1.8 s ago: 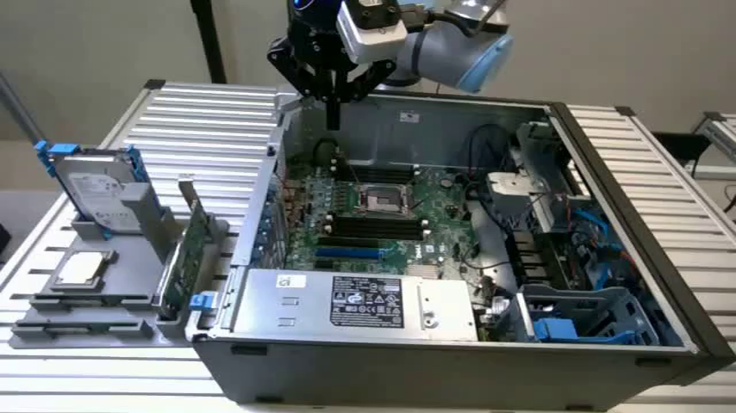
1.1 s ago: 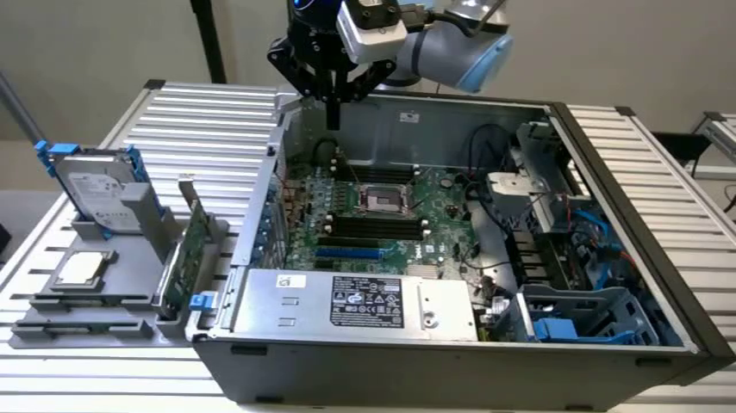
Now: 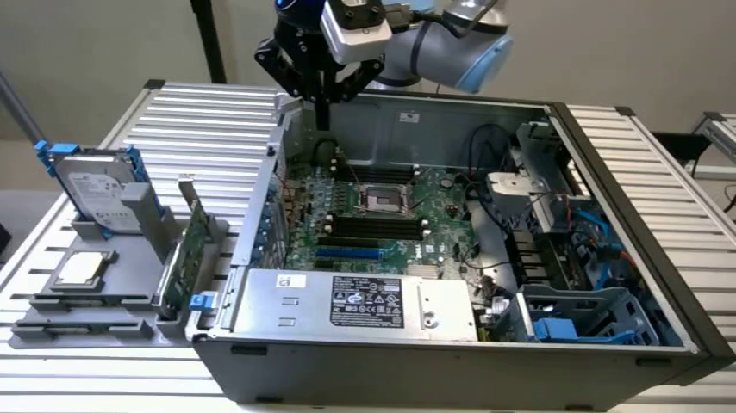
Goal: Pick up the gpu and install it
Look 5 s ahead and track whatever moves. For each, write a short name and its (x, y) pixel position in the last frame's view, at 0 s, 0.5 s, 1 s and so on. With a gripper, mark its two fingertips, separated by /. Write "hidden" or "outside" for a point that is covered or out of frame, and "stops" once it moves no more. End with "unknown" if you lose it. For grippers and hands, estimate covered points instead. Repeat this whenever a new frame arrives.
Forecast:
gripper: (328, 126)/(327, 126) (308, 128)/(307, 128) (288, 131)/(287, 131) (267, 135)/(266, 135) (247, 141)/(247, 141) (231, 148)/(231, 148) (215, 155)/(214, 155) (194, 160)/(193, 159) (171, 162)/(171, 162) (150, 164)/(149, 164) (146, 164)/(146, 164)

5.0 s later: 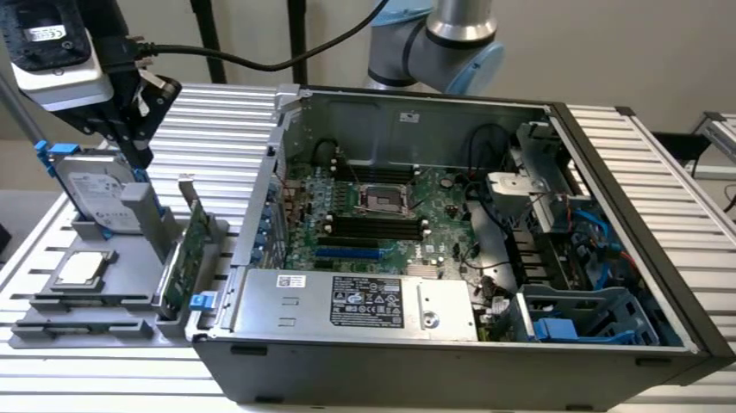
gripper: (146, 164)/(146, 164) (146, 164)/(146, 164) (146, 164)/(146, 164) (153, 164)/(139, 163) (162, 164)/(129, 162) (164, 168)/(122, 165) (162, 174)/(121, 171) (161, 180)/(121, 178) (163, 186)/(124, 184) (166, 192)/(127, 190) (168, 198)/(130, 196)

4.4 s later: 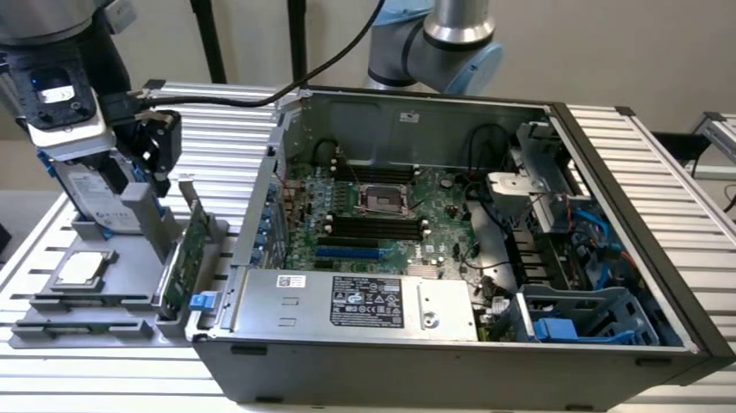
gripper: (165, 191)/(126, 189) (168, 197)/(129, 195) (171, 203)/(133, 200) (177, 209)/(139, 206) (180, 217)/(143, 215) (182, 227)/(145, 224) (184, 235)/(147, 233) (187, 241)/(151, 239) (189, 246)/(154, 244) (191, 251)/(156, 248) (194, 255)/(159, 253)

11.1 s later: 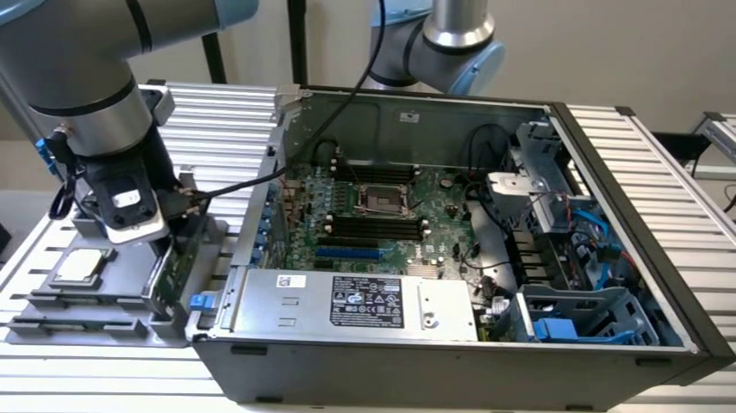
green graphics card: (177, 252) (173, 245) (167, 236) (162, 224) (158, 212) (157, 199) (158, 186) (164, 171) (174, 156) (194, 143) (215, 136)
gripper: (185, 249)/(171, 249) (181, 243)/(168, 242) (176, 232)/(162, 231) (171, 220)/(156, 219) (168, 206)/(152, 205) (167, 192)/(151, 191) (169, 176)/(152, 175) (171, 158)/(154, 158) (182, 140)/(164, 139) (202, 126)/(184, 125) (224, 117)/(206, 116)

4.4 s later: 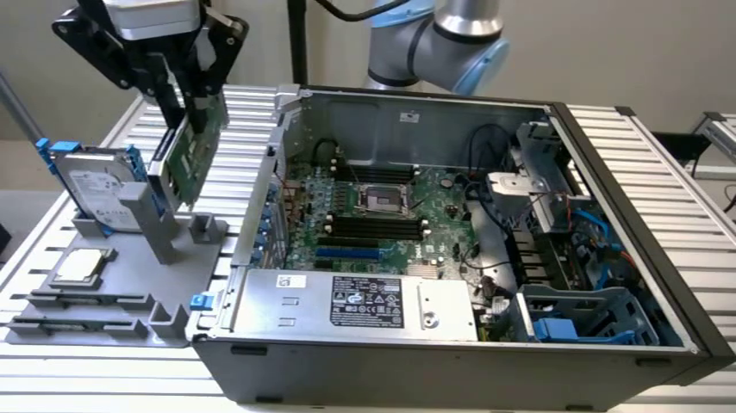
green graphics card: (190, 145) (211, 137) (234, 134) (259, 133) (284, 137) (311, 138) (338, 142) (364, 146) (386, 151) (407, 155) (421, 159)
gripper: (198, 128)/(180, 127) (220, 118)/(201, 117) (244, 112)/(225, 111) (269, 111)/(250, 110) (295, 112)/(276, 111) (320, 116)/(301, 115) (345, 121)/(327, 120) (368, 126)/(350, 126) (391, 132)/(374, 131) (411, 137)/(395, 136) (428, 140)/(412, 140)

